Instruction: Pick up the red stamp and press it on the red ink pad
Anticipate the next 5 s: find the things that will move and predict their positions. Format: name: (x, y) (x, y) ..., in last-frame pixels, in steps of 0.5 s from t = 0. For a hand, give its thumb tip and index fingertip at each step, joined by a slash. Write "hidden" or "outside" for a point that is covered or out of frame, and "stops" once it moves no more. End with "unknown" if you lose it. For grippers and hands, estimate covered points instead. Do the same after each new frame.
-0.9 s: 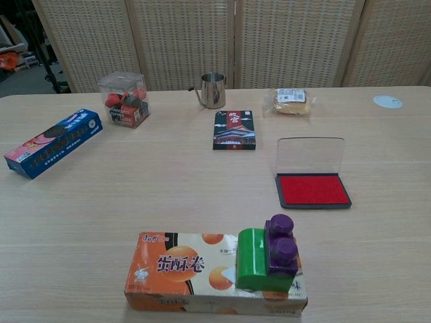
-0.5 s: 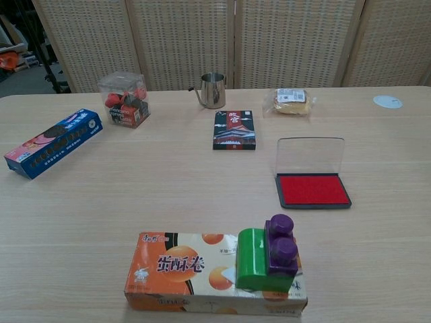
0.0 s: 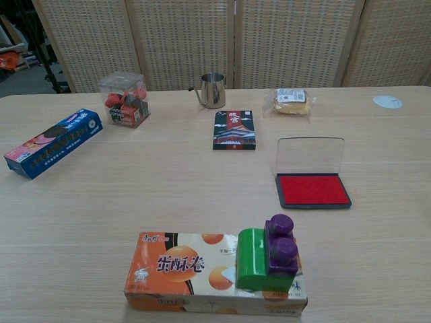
red and white stamp: hidden hidden hidden hidden hidden hidden (430, 186) (358, 157) (311, 160) (312, 172) (312, 177)
five-fingered robot hand: outside outside outside outside outside outside outside (365, 149)/(354, 144) (316, 153)/(306, 149) (315, 166)/(306, 161) (317, 170)/(307, 166)

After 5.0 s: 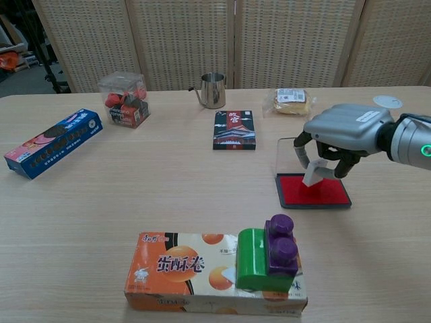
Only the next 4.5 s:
red and white stamp: (312, 177) (314, 179) (317, 181) (321, 164) (375, 145) (397, 168) (394, 174) (391, 178) stops
five-fingered robot hand: (317, 170)/(307, 166) (317, 175)/(308, 170) (319, 177)/(310, 172) (325, 159)/(315, 154) (380, 138)/(370, 134) (402, 162)/(393, 158) (405, 171)/(395, 163) (404, 172)/(393, 162) (407, 174)/(391, 158) (412, 175)/(390, 153)

